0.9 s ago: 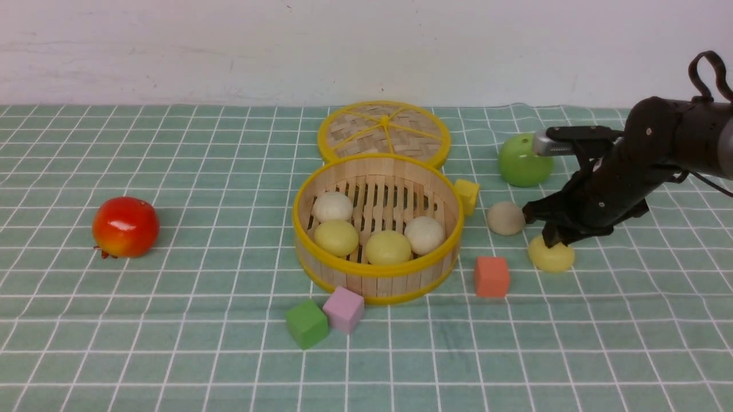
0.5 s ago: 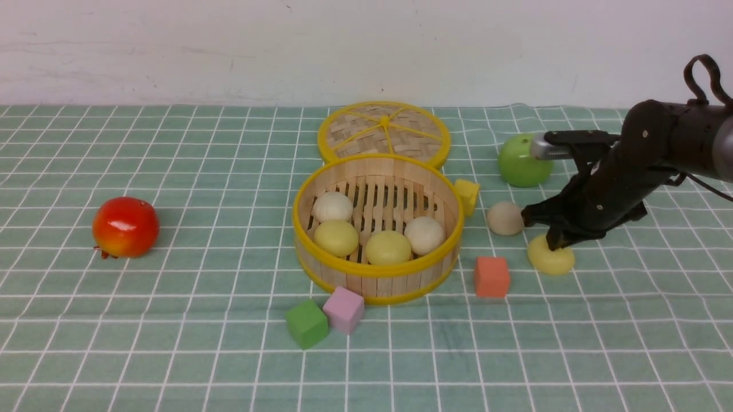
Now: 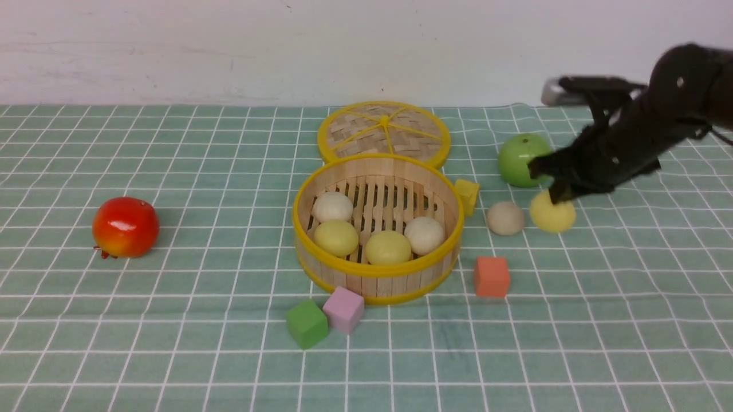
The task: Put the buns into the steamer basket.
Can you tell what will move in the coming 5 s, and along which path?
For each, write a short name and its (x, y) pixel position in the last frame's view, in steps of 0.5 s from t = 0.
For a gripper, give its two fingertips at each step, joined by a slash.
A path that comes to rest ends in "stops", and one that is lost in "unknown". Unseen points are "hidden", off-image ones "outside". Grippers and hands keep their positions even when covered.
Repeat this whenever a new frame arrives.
yellow bun: (552, 212) (395, 181) (391, 209) stops
white bun: (505, 219) (505, 219) (505, 219) (505, 219) (505, 219) (505, 219) (505, 219) (500, 210) (472, 164) (448, 169) (432, 188)
robot's right gripper: (549, 196)/(549, 196) (395, 163)/(396, 163) (384, 196)/(390, 195) (386, 178)/(415, 170) (488, 162)/(518, 156) (499, 193)/(526, 186) (499, 210)/(515, 206) (504, 209)/(505, 209) (495, 157)/(496, 157) (443, 157)/(444, 157) (424, 175)/(425, 175)

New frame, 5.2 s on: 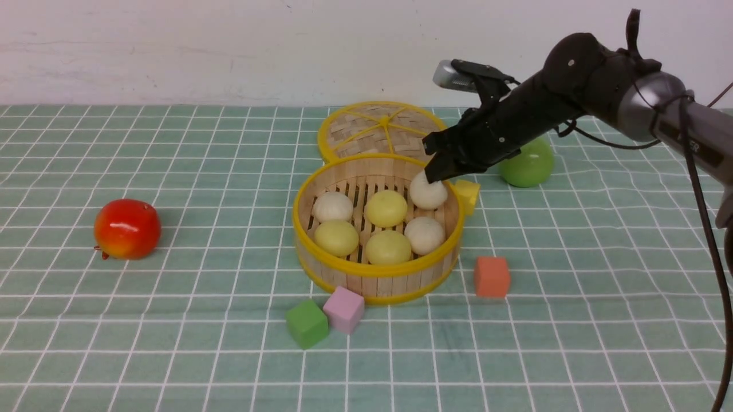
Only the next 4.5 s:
robot's right gripper: (428, 176)/(429, 176) (427, 189)/(432, 189) (442, 132)/(476, 128) (579, 84)/(584, 83) (719, 198)/(719, 198) outside outside outside outside outside

